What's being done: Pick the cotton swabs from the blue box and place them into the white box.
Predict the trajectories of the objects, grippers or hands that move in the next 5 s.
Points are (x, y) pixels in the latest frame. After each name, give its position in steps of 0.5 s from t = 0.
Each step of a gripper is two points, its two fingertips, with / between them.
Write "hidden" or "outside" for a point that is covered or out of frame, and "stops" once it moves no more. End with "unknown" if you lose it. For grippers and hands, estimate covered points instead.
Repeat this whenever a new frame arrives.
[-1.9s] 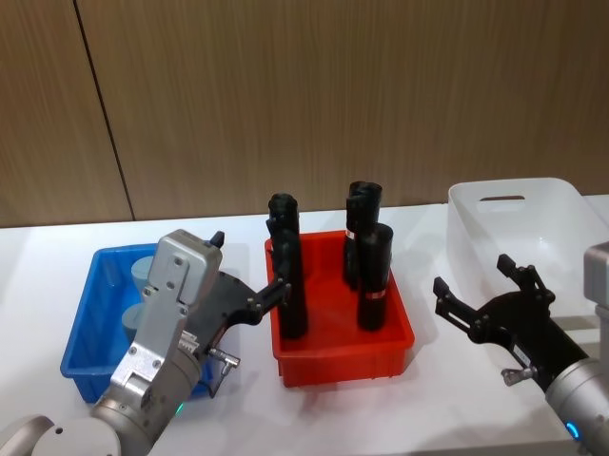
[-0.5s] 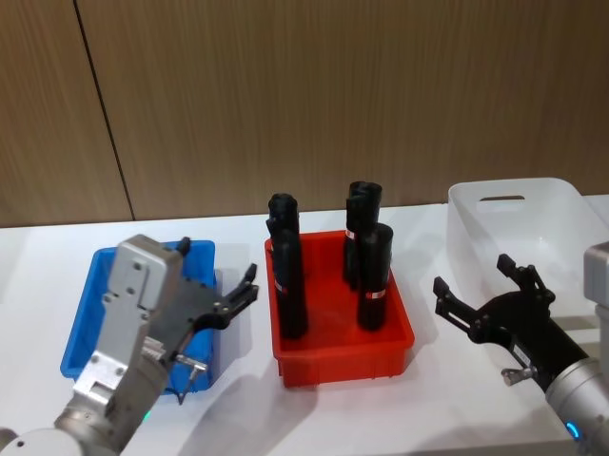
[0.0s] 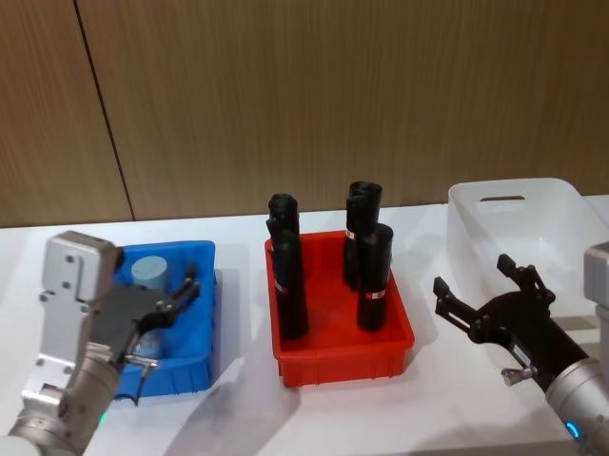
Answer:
cotton swab jar with blue lid: (144, 332) (144, 332) (144, 332) (144, 332) (144, 332) (144, 332) (150, 315) (156, 298) (163, 281) (206, 244) (251, 227)
robot's left gripper: (118, 260)/(185, 274) (91, 272)/(154, 279) (100, 286)/(158, 293) (107, 298)/(161, 305) (110, 313)/(162, 319) (112, 320)/(163, 326) (122, 319)/(163, 326) (132, 309)/(166, 316) (147, 259)/(182, 271) (187, 218)/(222, 234) (237, 199)/(269, 218)

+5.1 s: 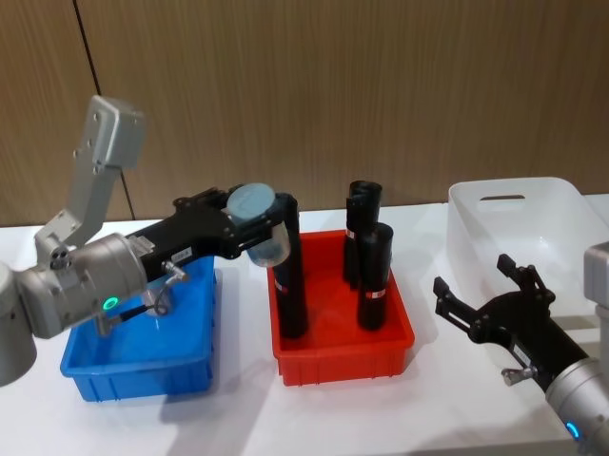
cotton swab jar with blue lid: (260, 225) (284, 220) (290, 218) (294, 217) stops
robot's left gripper: (243, 198)/(275, 217) (268, 193)/(298, 211) (277, 190)/(305, 208) (280, 189)/(308, 207) (280, 189)/(308, 207) (280, 189)/(308, 206) (280, 189)/(308, 206) (280, 189)/(308, 206) (280, 189)/(308, 206) (280, 189)/(308, 206) (276, 187)/(312, 209)
robot's right gripper: (438, 281)/(499, 258) (438, 281)/(499, 258) (428, 281)/(488, 256) (396, 281)/(452, 247) (359, 272)/(413, 235) (332, 267)/(384, 229) (306, 264)/(356, 227) (292, 253)/(341, 216) (282, 248)/(330, 211) (281, 245)/(313, 219) (280, 243)/(311, 219)

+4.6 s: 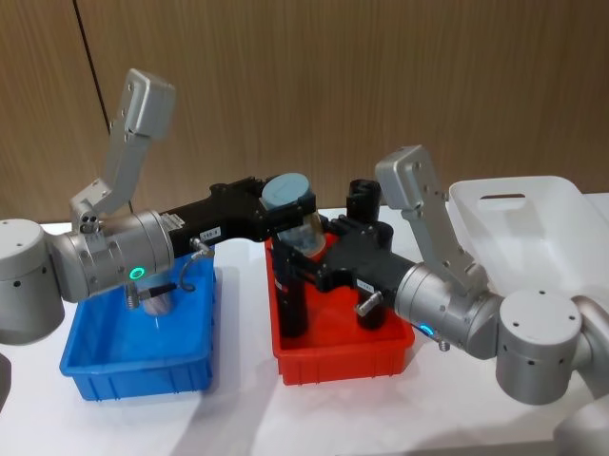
cotton swab jar with blue lid: (294, 217) (298, 213) (301, 210) (329, 206) (373, 202) (417, 220) (462, 244) (506, 268) (532, 287) stops
robot's right gripper: (281, 244)/(312, 220) (280, 243)/(311, 218) (282, 240)/(313, 216) (306, 233)/(338, 213) (351, 225)/(385, 211) (415, 205)/(449, 196) (477, 188)/(512, 184) (504, 192)/(546, 189) (507, 194)/(561, 191) stops

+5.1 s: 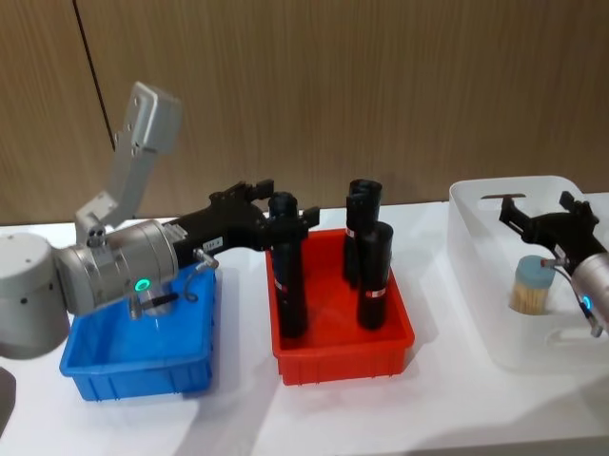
robot's left gripper: (269, 192)/(313, 219) (255, 212)/(304, 242) (240, 227)/(295, 257) (225, 239)/(285, 268) (219, 243)/(281, 271) stops
robot's right gripper: (506, 198)/(560, 194) (491, 219)/(547, 210) (471, 243)/(528, 229) (447, 270)/(507, 250) (438, 281)/(499, 259) (438, 281)/(498, 258) (429, 284)/(485, 260) (412, 277)/(463, 252) (396, 264)/(443, 241) (383, 252)/(427, 230) (370, 247)/(412, 225)

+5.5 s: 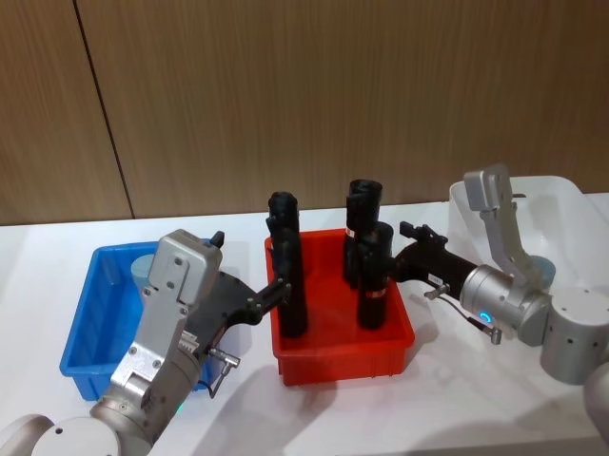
black garbage bag roll: (374, 276) (374, 276) (381, 253) (390, 223) (410, 188) (472, 142) (517, 141) (523, 161) (519, 180) (517, 216) (527, 247)
robot's right gripper: (360, 247)/(400, 225) (349, 246)/(386, 225) (352, 238)/(373, 224) (361, 209)/(382, 197) (400, 142)/(425, 131) (467, 93)/(496, 84) (511, 96)/(540, 89) (515, 117)/(543, 111) (509, 139)/(536, 133) (505, 153)/(533, 147) (495, 161)/(543, 150)

